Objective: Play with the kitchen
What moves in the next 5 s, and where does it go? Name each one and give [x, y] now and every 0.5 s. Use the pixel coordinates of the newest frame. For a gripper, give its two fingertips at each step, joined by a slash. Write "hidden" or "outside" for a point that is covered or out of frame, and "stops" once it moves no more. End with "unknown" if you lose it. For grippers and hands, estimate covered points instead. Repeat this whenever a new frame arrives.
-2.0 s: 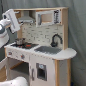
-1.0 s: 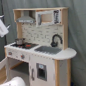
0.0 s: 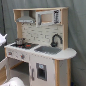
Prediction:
white robot gripper: [0, 27]/[7, 35] [1, 31]/[9, 38] [3, 34]/[11, 40] [4, 38]/[12, 42] [5, 41]/[13, 45] [7, 46]/[15, 48] [10, 50]/[18, 52] [14, 53]/[22, 54] [16, 56]/[24, 58] [18, 56]/[25, 57] [19, 56]/[26, 57]

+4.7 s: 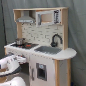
white robot gripper: [19, 56]/[25, 57] [20, 56]/[25, 57] [20, 56]/[24, 57] [21, 55]/[24, 57] [21, 55]/[24, 57] [21, 55]/[24, 58] [21, 54]/[24, 58] [21, 54]/[24, 58] [22, 54]/[23, 58] [22, 54]/[23, 59] [20, 53]/[21, 60]

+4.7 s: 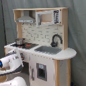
white robot gripper: [22, 54]/[23, 59] [19, 53]/[21, 61] [18, 52]/[21, 60] [17, 50]/[21, 59] [15, 49]/[19, 57] [12, 47]/[17, 55] [9, 44]/[15, 52] [5, 41]/[11, 50] outside outside outside

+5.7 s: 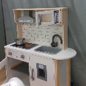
white oven door with window: [2, 75] [2, 75] [2, 75] [2, 75] [2, 75] [2, 75] [2, 75] [3, 75] [6, 75] [10, 76] [13, 76]
white robot gripper: outside outside outside outside outside outside outside outside outside [11, 70]/[11, 81] [14, 70]/[14, 80]

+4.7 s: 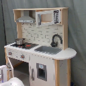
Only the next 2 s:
white oven door with window: [11, 76] [14, 75] [17, 74] [18, 74] [18, 73]
white robot gripper: [11, 70]/[11, 81] [16, 69]/[16, 80] [19, 68]/[19, 78] [19, 65]/[19, 75] [12, 61]/[12, 69]

